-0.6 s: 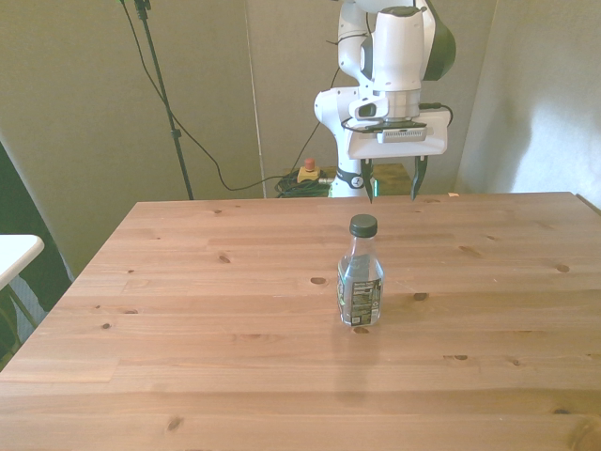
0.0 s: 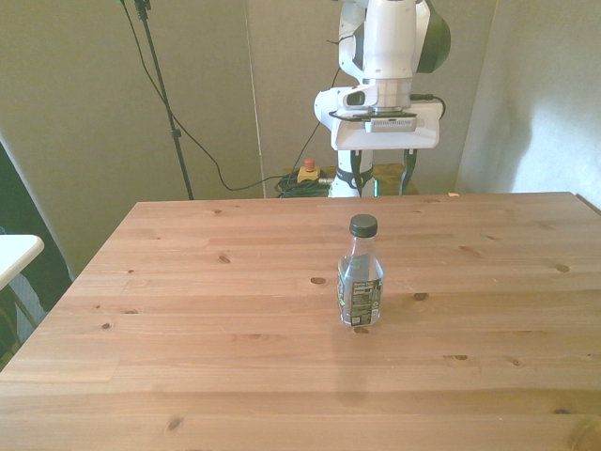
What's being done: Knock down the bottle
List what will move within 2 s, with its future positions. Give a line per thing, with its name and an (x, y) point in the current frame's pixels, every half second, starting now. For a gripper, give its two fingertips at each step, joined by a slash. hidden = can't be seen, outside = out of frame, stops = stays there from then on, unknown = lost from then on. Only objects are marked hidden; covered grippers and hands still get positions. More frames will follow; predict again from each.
clear plastic bottle with dark green cap: (361, 277) (361, 277) (361, 277) (362, 279) (372, 310)
robot gripper: (361, 197)/(400, 196) (351, 210)/(377, 210) (354, 220)/(360, 220) (359, 225)/(362, 225) (381, 273)/(384, 273)

